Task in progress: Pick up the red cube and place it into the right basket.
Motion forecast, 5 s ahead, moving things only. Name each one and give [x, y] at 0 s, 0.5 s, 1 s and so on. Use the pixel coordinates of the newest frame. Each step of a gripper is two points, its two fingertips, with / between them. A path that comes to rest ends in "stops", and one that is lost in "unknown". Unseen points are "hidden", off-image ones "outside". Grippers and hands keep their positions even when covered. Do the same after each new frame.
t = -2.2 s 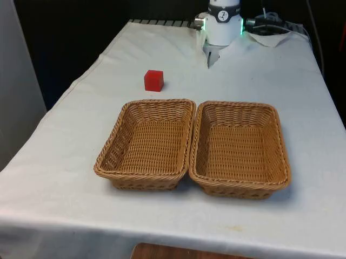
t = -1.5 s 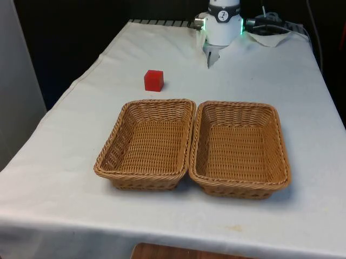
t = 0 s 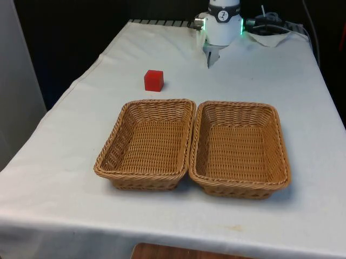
black two-finger gripper: outside outside [145, 19]/[178, 22] [142, 23]/[174, 25] [141, 31]/[173, 33] [141, 43]/[171, 44] [140, 52]/[170, 53] [142, 58]/[171, 59] [141, 64]/[170, 66] [140, 70]/[169, 72] [140, 75]/[168, 77]

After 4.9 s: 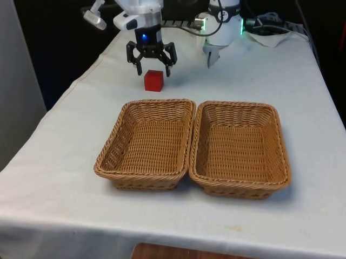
red cube: [154, 81] [154, 81] [155, 81] [154, 77] [153, 72] [151, 66] [148, 58] [146, 52] [141, 53] [139, 61] [143, 79]
black two-finger gripper: [139, 74]/[168, 76] [143, 79]/[166, 80] [146, 83]/[165, 83] [146, 79]/[163, 79] [144, 73]/[162, 74] [142, 67]/[161, 67] [139, 59]/[159, 59] [136, 53]/[156, 53] [131, 55]/[152, 55] [128, 63]/[151, 63] [132, 81]/[155, 81]

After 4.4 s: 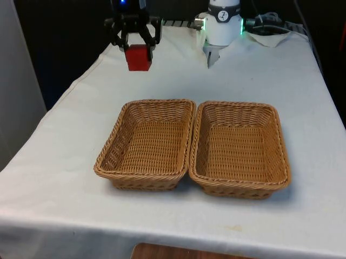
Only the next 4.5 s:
red cube: [138, 58] [142, 75] [146, 92] [150, 109] [155, 125] [158, 137] stops
black two-finger gripper: [128, 60]/[150, 60] [131, 78]/[154, 77] [135, 96]/[158, 95] [138, 112]/[163, 110] [139, 119]/[170, 117] [140, 126]/[176, 123] [140, 117]/[179, 114] [143, 95]/[184, 92] [146, 71]/[188, 65] [148, 50]/[190, 43]

